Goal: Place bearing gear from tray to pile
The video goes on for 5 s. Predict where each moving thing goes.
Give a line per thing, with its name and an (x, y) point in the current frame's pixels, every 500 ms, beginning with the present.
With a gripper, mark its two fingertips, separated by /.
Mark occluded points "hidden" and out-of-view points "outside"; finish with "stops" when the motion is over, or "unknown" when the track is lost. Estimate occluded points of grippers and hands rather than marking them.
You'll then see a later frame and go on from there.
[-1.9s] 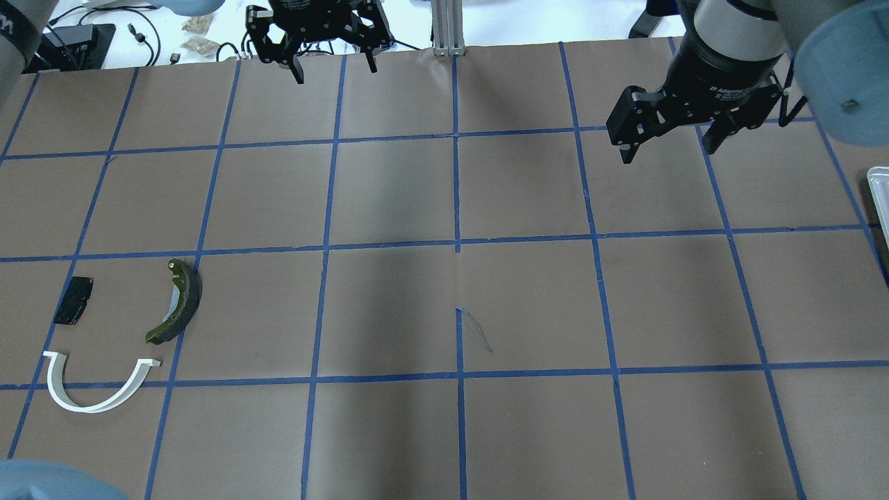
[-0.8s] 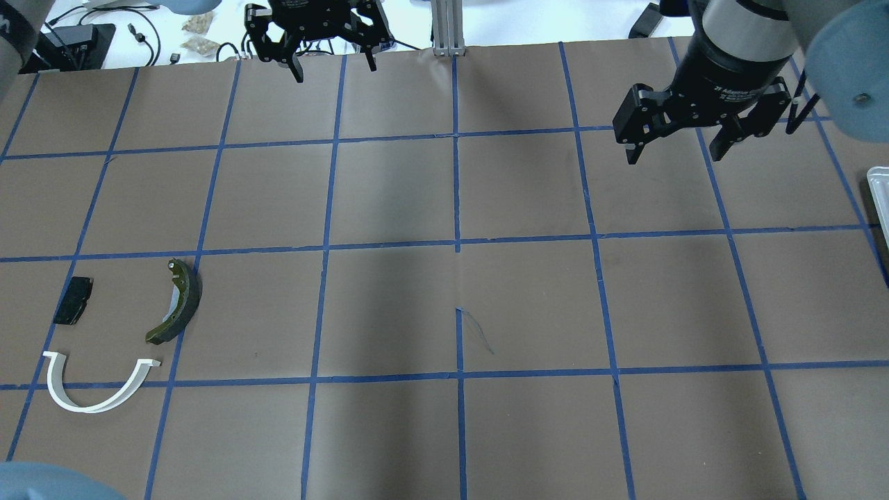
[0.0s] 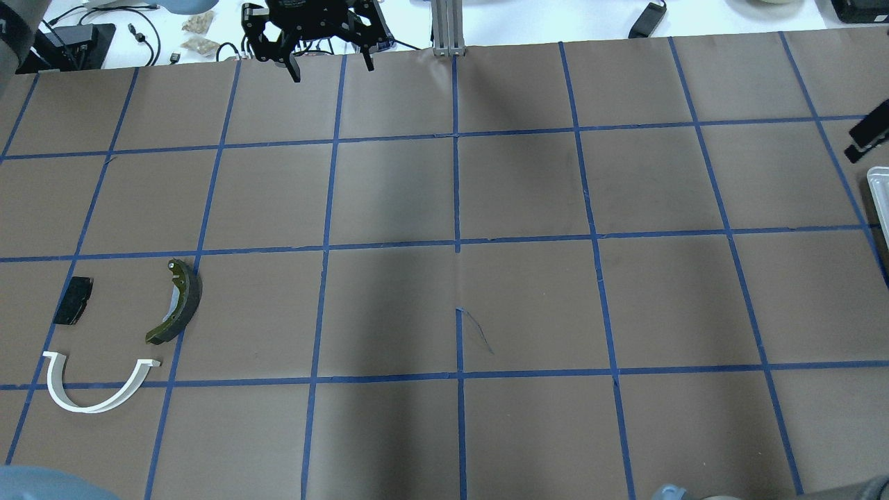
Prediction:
small black bearing gear: hidden hidden hidden hidden hidden hidden hidden hidden (843, 175) (711, 199) (571, 227)
robot's right gripper: (854, 154)/outside outside outside outside outside outside outside outside (865, 177)/(878, 173) (709, 194)/(722, 192) (565, 224)/(579, 224)

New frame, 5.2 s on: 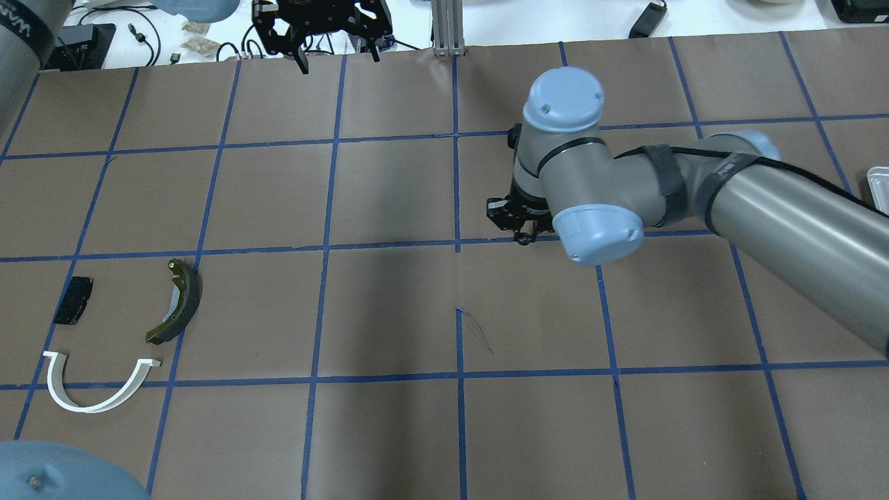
small black bearing gear: (524, 237) (452, 263) (443, 271) (442, 274) (442, 274) (442, 274) (442, 274) (439, 268) (425, 239) (315, 209) (167, 224)
robot's left gripper: (309, 69)/(373, 58) (308, 72)/(372, 61) (314, 79)/(378, 69) (388, 158)/(445, 153) (424, 238)/(475, 236) (419, 264)/(468, 264) (419, 272)/(464, 273) (435, 276)/(448, 276) (426, 245)/(438, 245) (317, 209)/(330, 209) (159, 222)/(172, 223)
robot's right gripper: (521, 236)/(534, 237) (445, 262)/(458, 265) (480, 225)/(527, 223) (665, 187)/(712, 172) (855, 217)/outside outside outside outside outside outside outside

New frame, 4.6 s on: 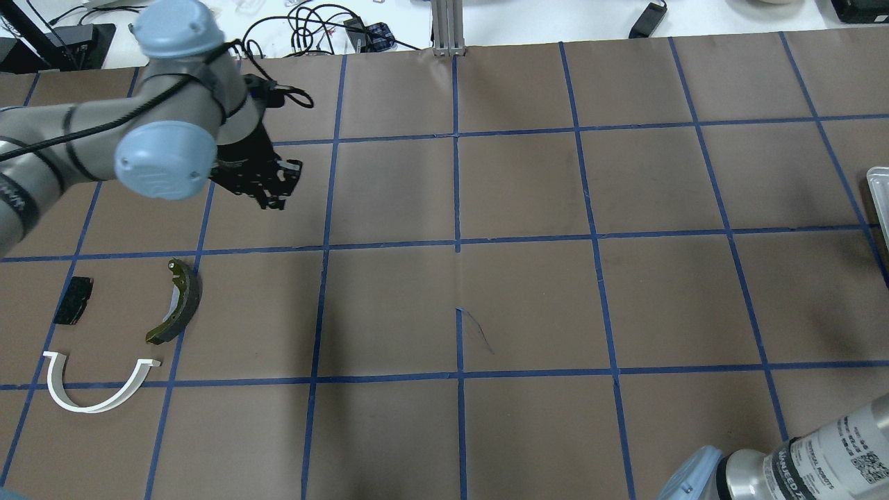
small black bearing gear: (272, 203) (127, 232) (115, 251) (116, 270) (117, 285) (117, 285) (117, 285) (117, 285) (117, 285) hidden hidden
small black bearing gear: hidden hidden hidden hidden (604, 228) (494, 237) (453, 247) (432, 256) stops
robot's left gripper: (270, 206)/(284, 206) (124, 233)/(136, 234) (107, 275)/(118, 278) (90, 258)/(119, 265) (62, 177)/(111, 185) (125, 131)/(186, 134) (200, 159)/(266, 159) (217, 179)/(281, 179) (318, 208)/(373, 204) (382, 234)/(431, 230) (400, 245)/(447, 242)
robot's right gripper: outside outside outside (743, 215)/(753, 209) (600, 229)/(613, 226) (489, 238)/(502, 239) (429, 248)/(456, 252) (469, 208)/(522, 214) (575, 135)/(644, 140) (624, 171)/(705, 169) (626, 164)/(703, 154)

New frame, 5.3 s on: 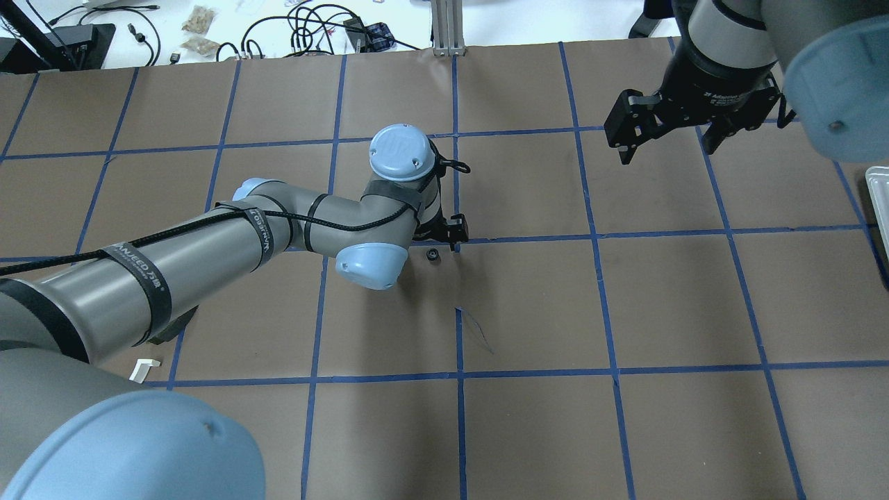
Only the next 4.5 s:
small black bearing gear: (432, 256) (432, 256) (423, 248) (372, 214) (280, 236) (188, 258) (123, 278) (129, 290) stops
robot's left gripper: (404, 248)/(450, 246) (411, 251)/(445, 250) (421, 247)/(433, 247) (362, 211)/(375, 211) (226, 196)/(240, 196) (114, 232)/(126, 233) (122, 279)/(133, 280) (112, 278)/(137, 280) (83, 204)/(134, 209) (155, 169)/(219, 165)

